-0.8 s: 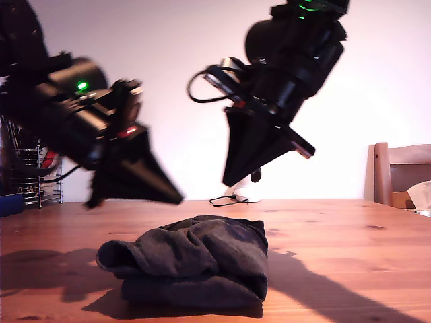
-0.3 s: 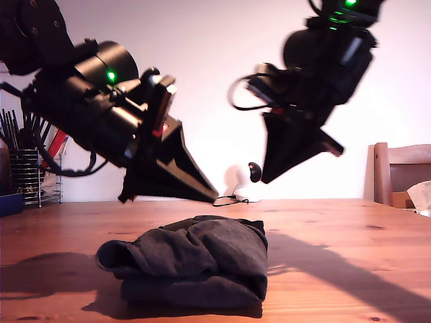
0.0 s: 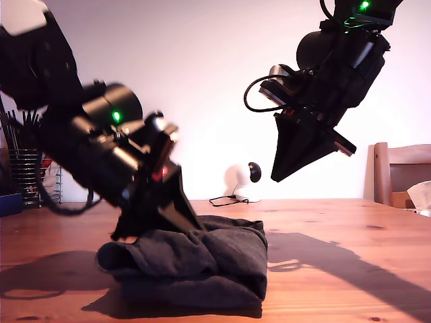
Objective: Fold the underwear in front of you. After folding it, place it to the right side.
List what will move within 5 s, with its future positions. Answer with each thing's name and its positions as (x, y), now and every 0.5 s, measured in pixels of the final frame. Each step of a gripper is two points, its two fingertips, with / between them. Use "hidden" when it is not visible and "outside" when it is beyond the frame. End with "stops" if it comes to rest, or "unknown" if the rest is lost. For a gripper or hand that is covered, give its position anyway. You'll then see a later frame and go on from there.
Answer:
folded dark gray underwear: (190, 263) (176, 259) (111, 254) (35, 247) hidden hidden (8, 235) stops
robot's left gripper: (211, 243)/(211, 243) (191, 269)/(192, 269) (122, 265)/(122, 265) (40, 261)/(40, 261) outside outside outside outside outside (71, 119)/(71, 119) (81, 98)/(81, 98)
robot's right gripper: (274, 181)/(275, 181) (274, 181)/(274, 181) (275, 182)/(276, 182) (275, 181)/(276, 181) (279, 179)/(280, 179) (274, 175)/(275, 176) (267, 170)/(268, 171) (266, 169)/(267, 170) (256, 161)/(257, 161) (256, 156)/(257, 156) (268, 98)/(268, 98)

